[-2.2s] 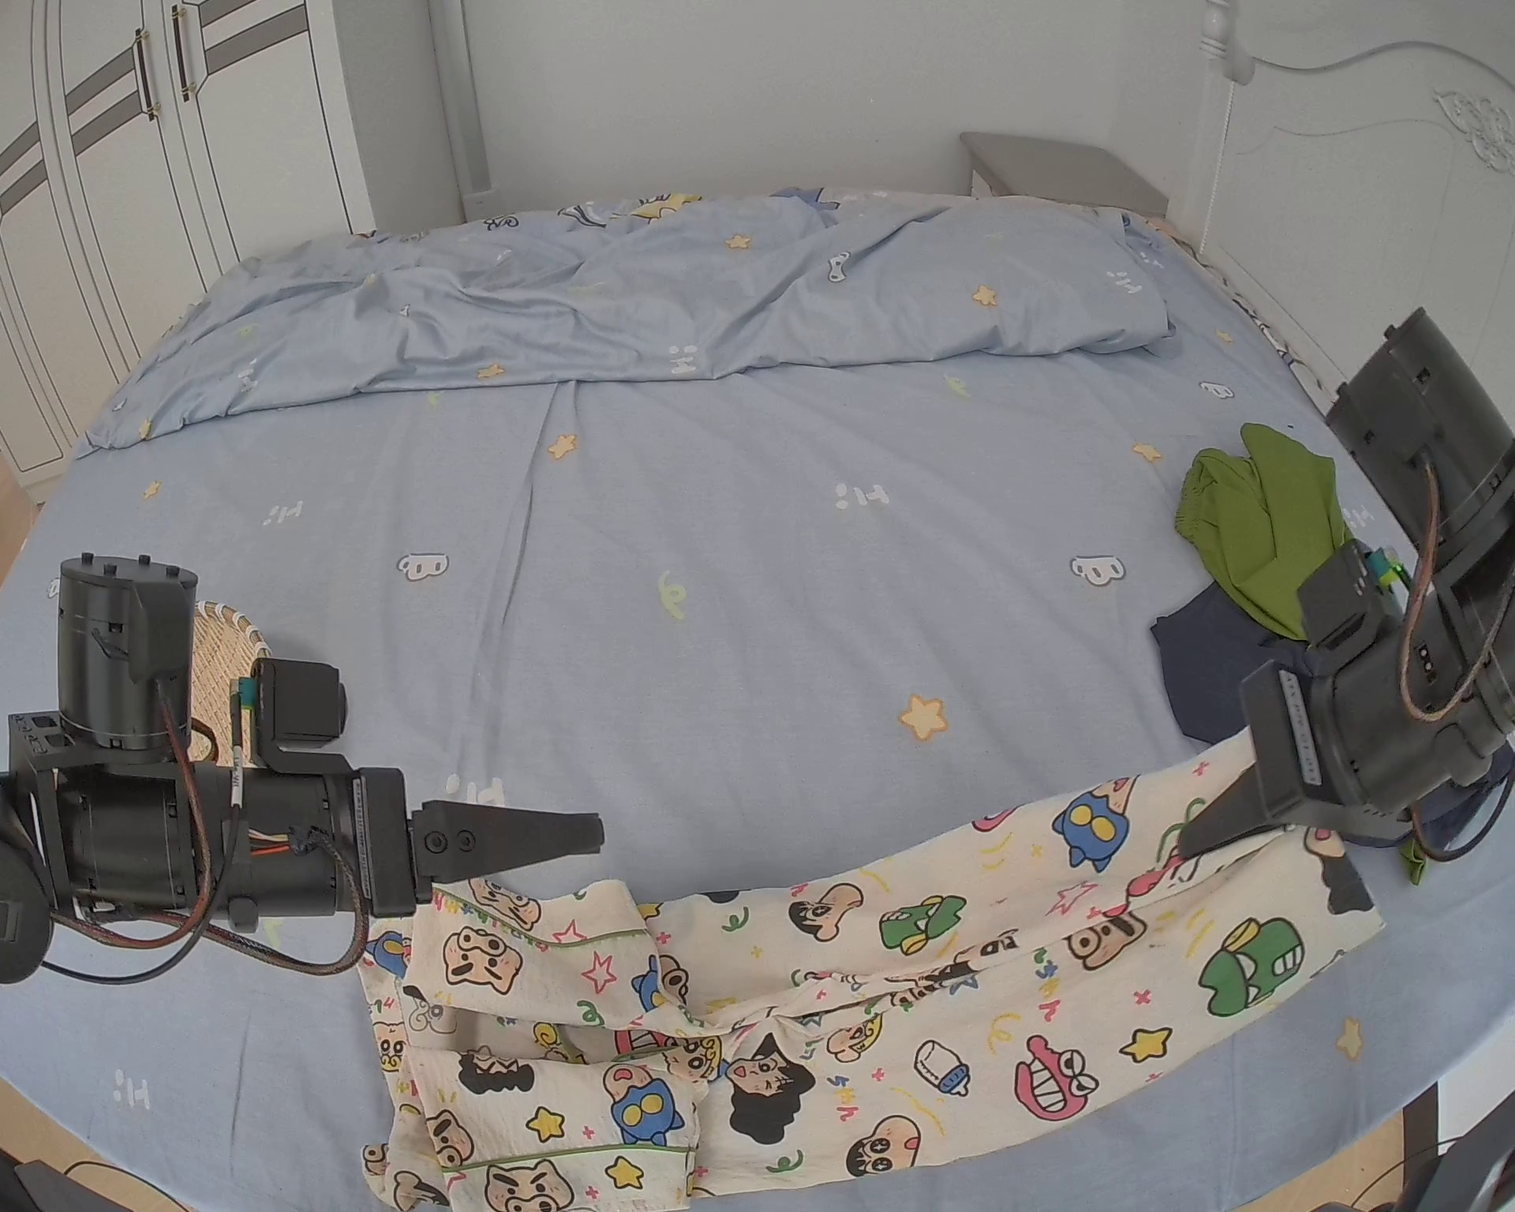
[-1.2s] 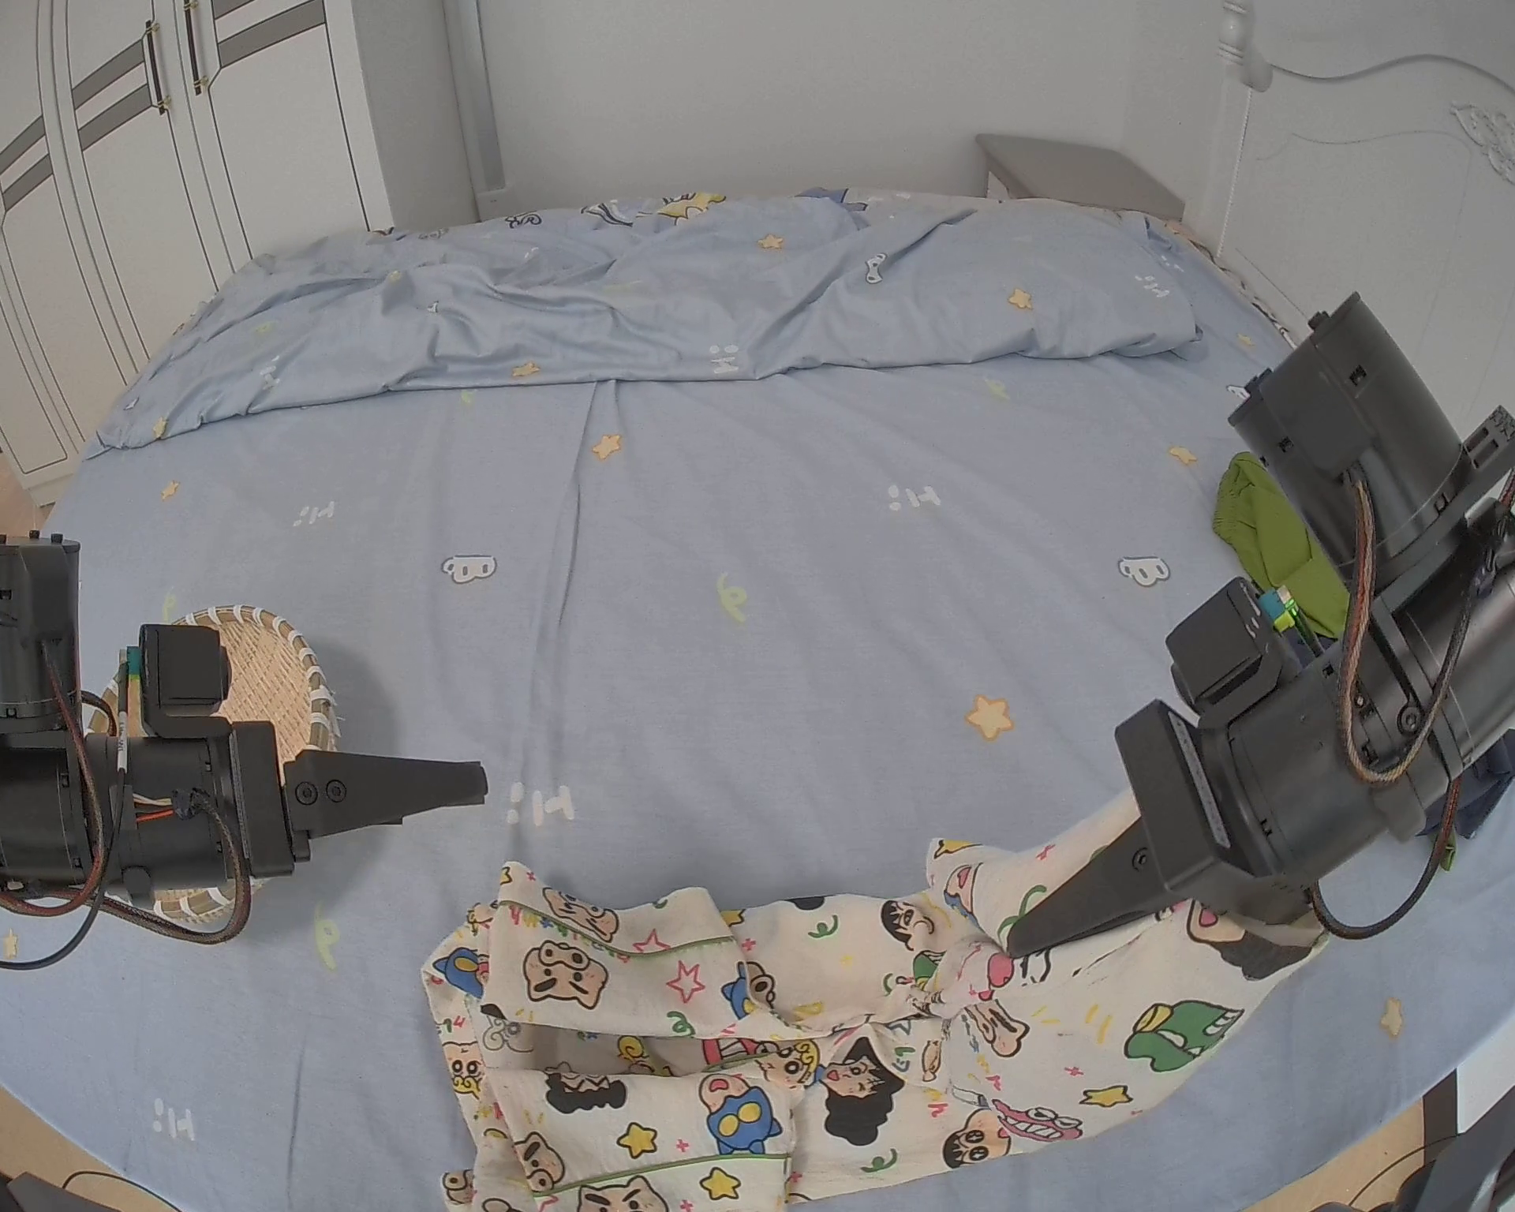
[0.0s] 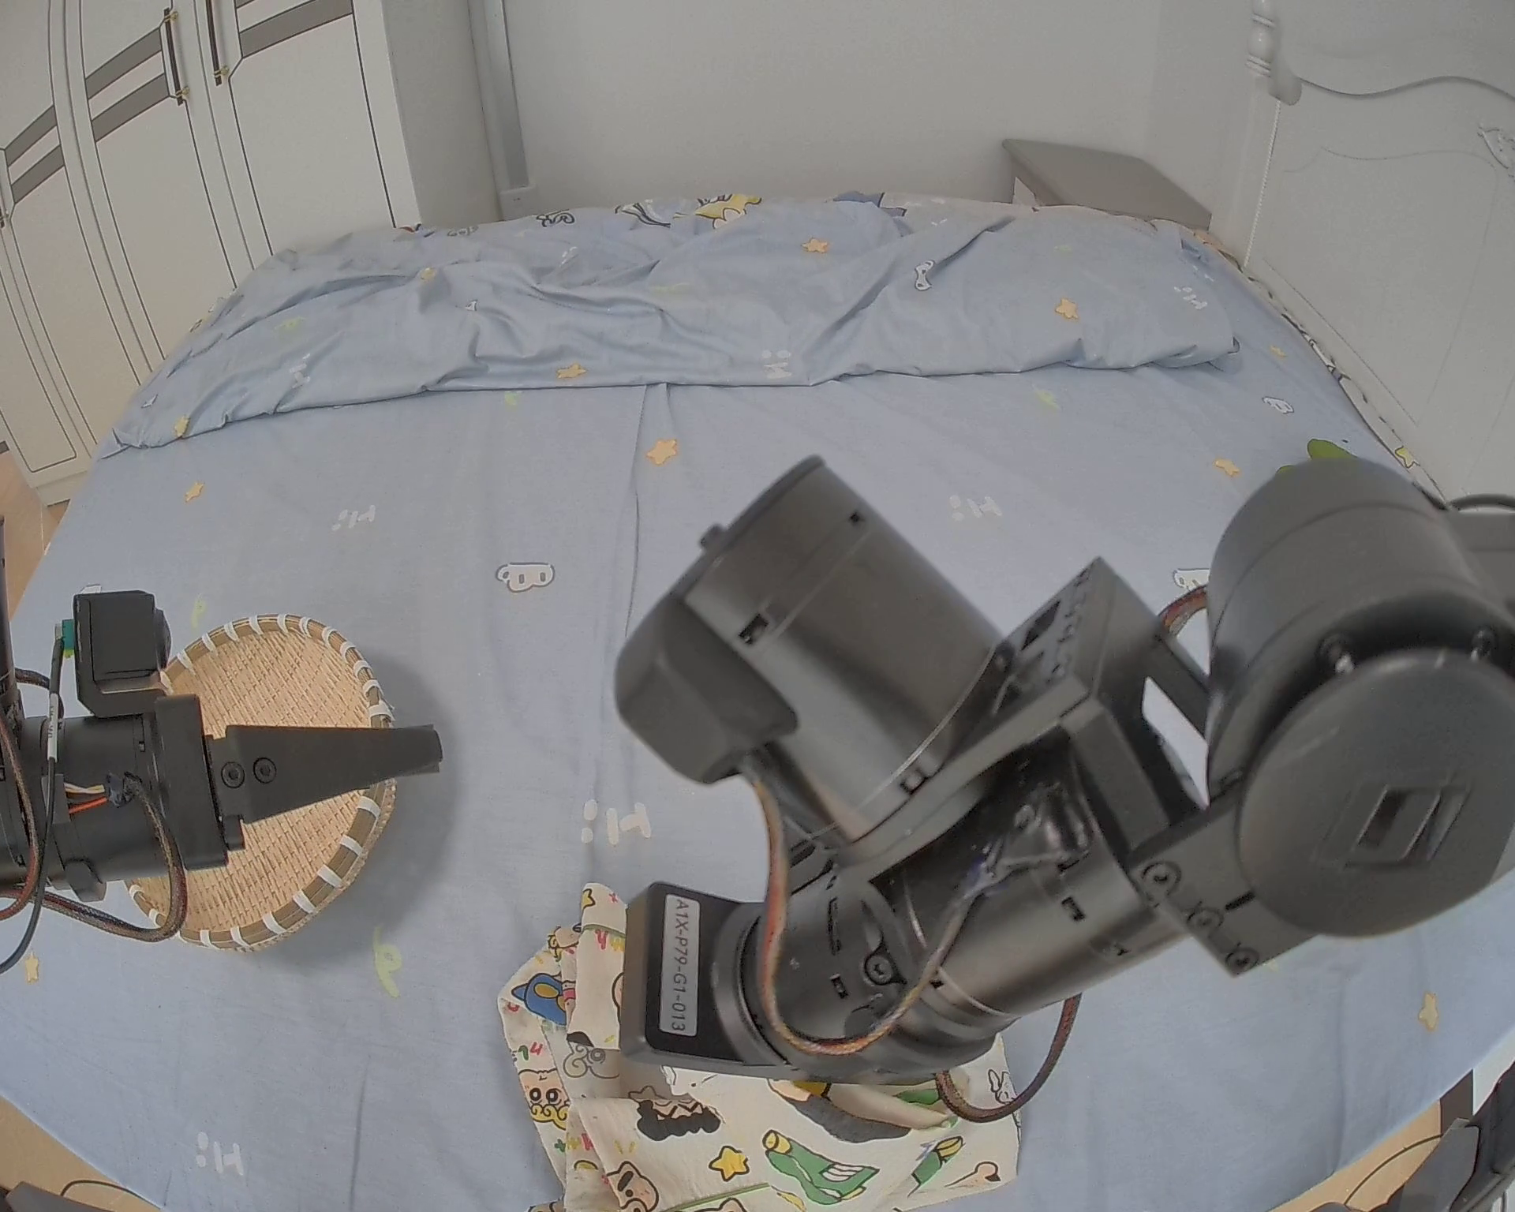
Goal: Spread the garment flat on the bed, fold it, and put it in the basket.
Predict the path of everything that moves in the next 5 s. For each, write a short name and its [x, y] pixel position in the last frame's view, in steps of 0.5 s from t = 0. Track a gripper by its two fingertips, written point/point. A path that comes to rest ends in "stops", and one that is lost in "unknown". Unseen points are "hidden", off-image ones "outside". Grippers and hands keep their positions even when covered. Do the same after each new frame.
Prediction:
robot's left gripper: [361, 754]/[421, 735] [359, 753]/[419, 735] [353, 747]/[411, 727] [424, 853]/[458, 866] [561, 1025]/[612, 1108] [723, 1083]/[793, 1181] [684, 1034]/[774, 1127] [587, 912]/[691, 991] [487, 911]/[583, 902] [440, 1074]/[508, 1070] [486, 1100]/[557, 1094]
robot's right gripper: [652, 1044]/[671, 1047] [629, 1063]/[661, 1066] [469, 993]/[691, 1027] [727, 862]/[908, 923] [1104, 889]/[1181, 949] [1213, 1022]/[1246, 1057] [1220, 1034]/[1251, 1068] [1219, 1040]/[1246, 1075] [1215, 1044]/[1243, 1077] [1202, 1044]/[1233, 1079] [1194, 1053]/[1227, 1088]

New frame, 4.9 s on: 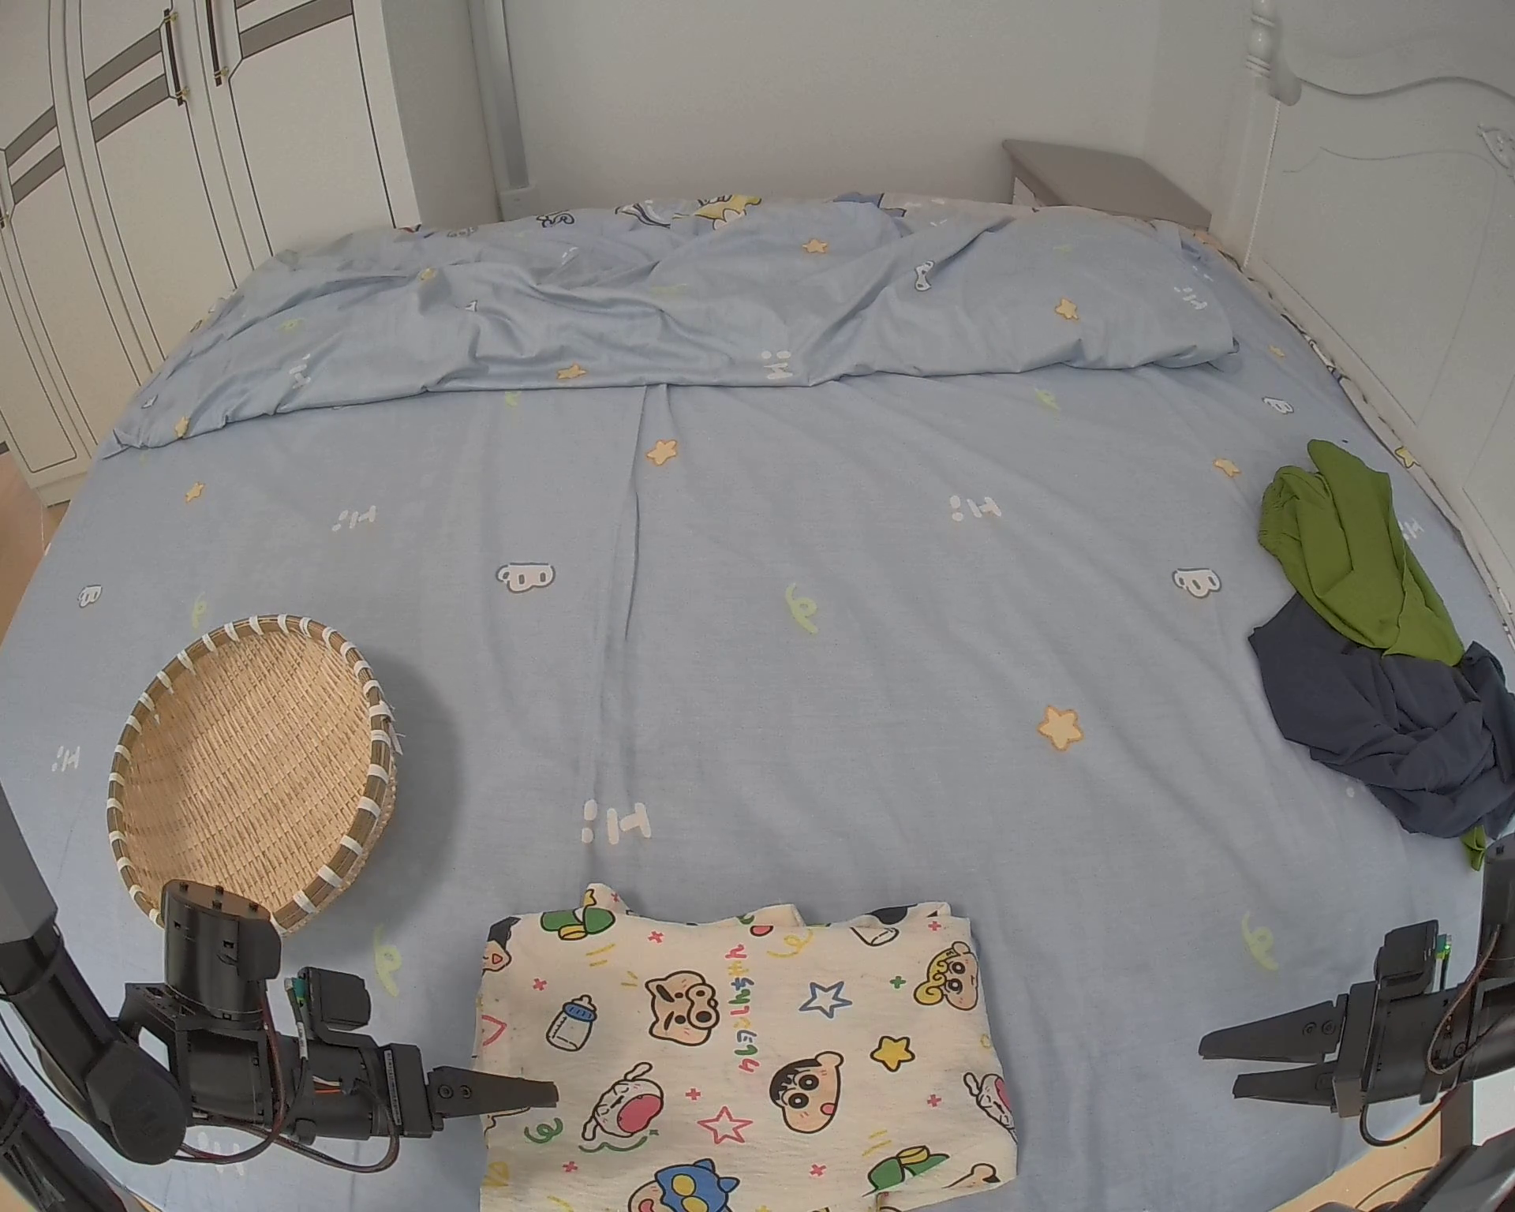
cream cartoon-print garment: [743, 1070] [745, 1069] [748, 1065] [751, 1069] [739, 1063] [710, 1055] [651, 1052] [548, 960] [518, 928] [531, 916] [486, 871]
robot's left gripper: [475, 1095]/[545, 1088] [537, 1087]/[609, 1084] [611, 1081]/[677, 1063] [633, 1113]/[697, 1091] [650, 1073]/[656, 1070] [638, 1067]/[646, 1065] [581, 1059]/[591, 1061] [486, 942]/[495, 947] [479, 914]/[489, 919] [503, 931]/[512, 937] [476, 746]/[485, 751]

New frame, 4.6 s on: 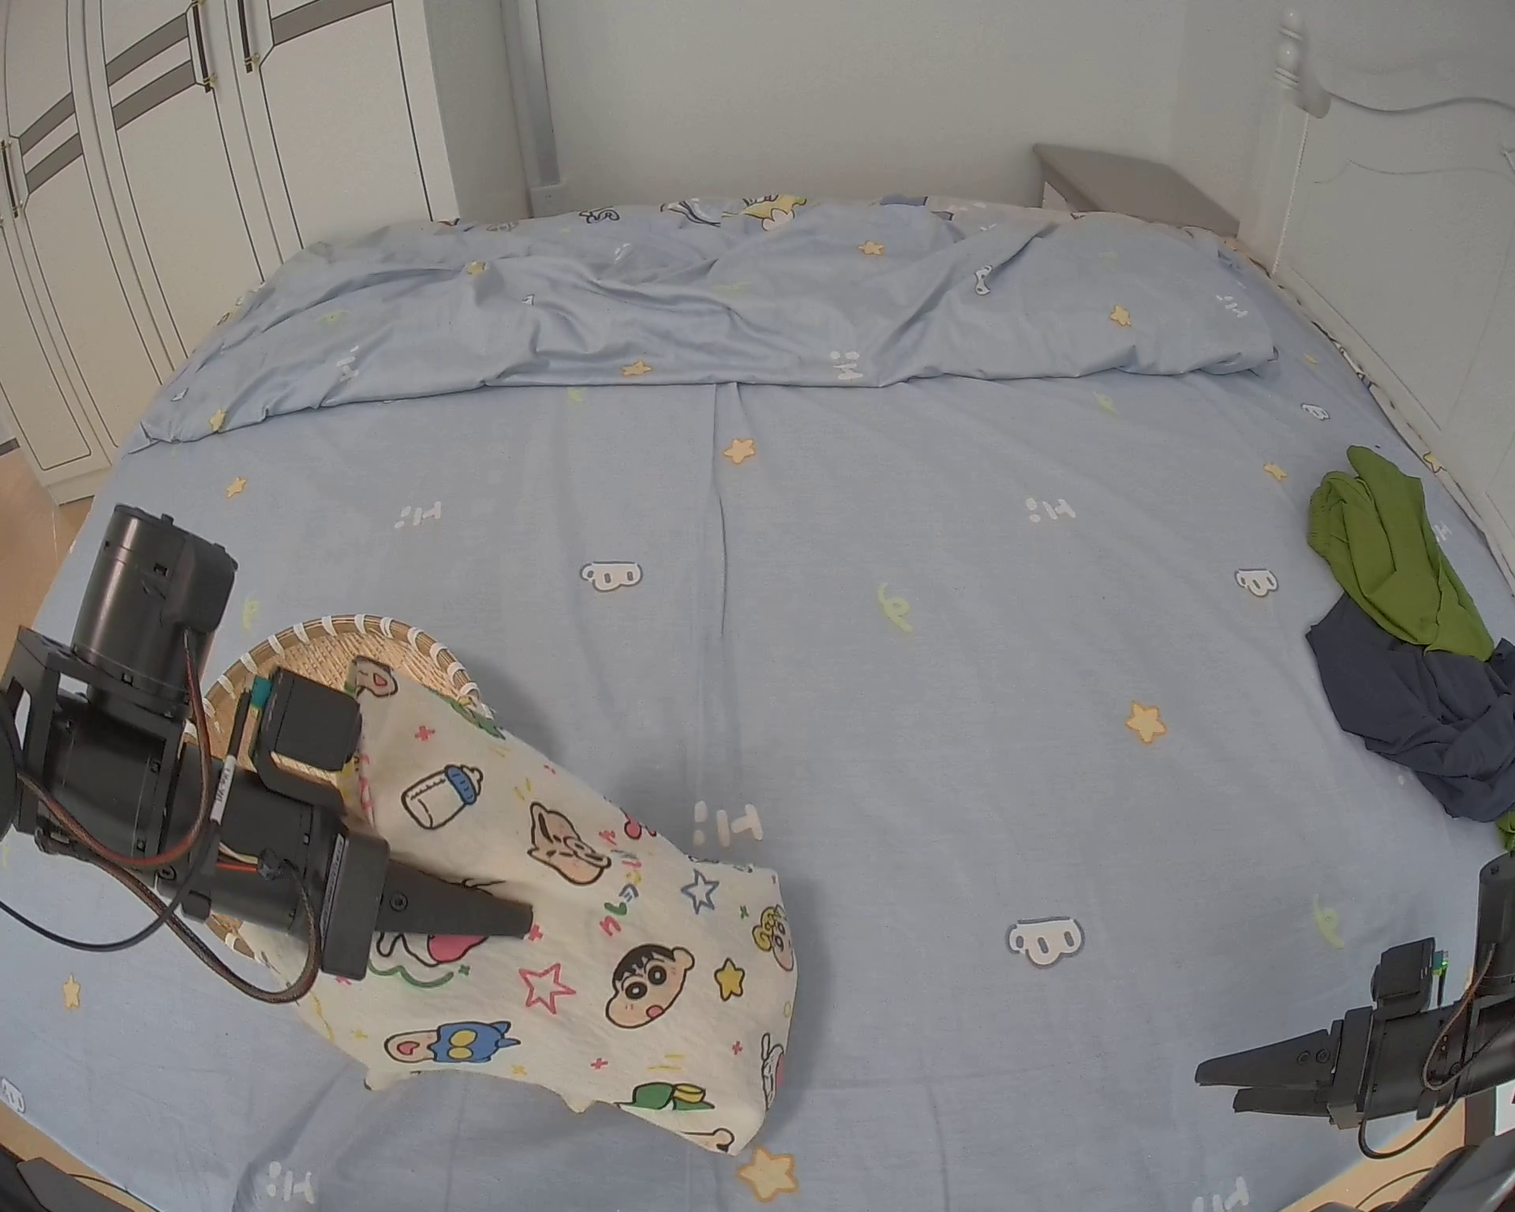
cream cartoon-print garment: [535, 914] [474, 860] [413, 807] [365, 769] [361, 778] stops
robot's left gripper: [510, 903]/[519, 910] [433, 693]/[442, 696] [253, 594]/[261, 592] [303, 788]/[310, 784] [305, 827]/[369, 789] [222, 792]/[310, 761] [66, 732]/[164, 728] [22, 796]/[117, 816] [65, 1002]/[178, 1060] stops
robot's right gripper: [1191, 1077]/[1228, 1101] [1193, 1072]/[1230, 1097] [1192, 1078]/[1229, 1100] [1192, 1079]/[1229, 1101] [1193, 1079]/[1230, 1100] [1193, 1084]/[1229, 1104] [1208, 1083]/[1241, 1094] [1287, 1106]/[1322, 1045] [1353, 1123]/[1401, 1031] [1363, 1169]/[1404, 1047] [1423, 1020]/[1488, 962]

